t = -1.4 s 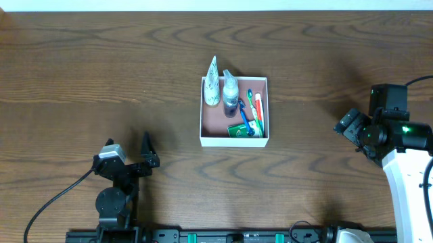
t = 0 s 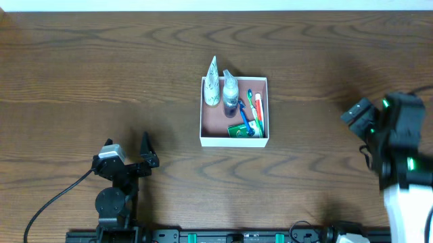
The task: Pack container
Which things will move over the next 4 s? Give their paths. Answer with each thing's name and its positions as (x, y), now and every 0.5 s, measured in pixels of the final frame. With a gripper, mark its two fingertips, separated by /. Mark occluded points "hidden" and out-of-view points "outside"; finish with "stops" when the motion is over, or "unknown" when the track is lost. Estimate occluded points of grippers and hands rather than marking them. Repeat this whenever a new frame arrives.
robot's right gripper: (355, 106)/(382, 131) (349, 117)/(380, 130) (332, 132)/(363, 140) (324, 134)/(361, 136) stops

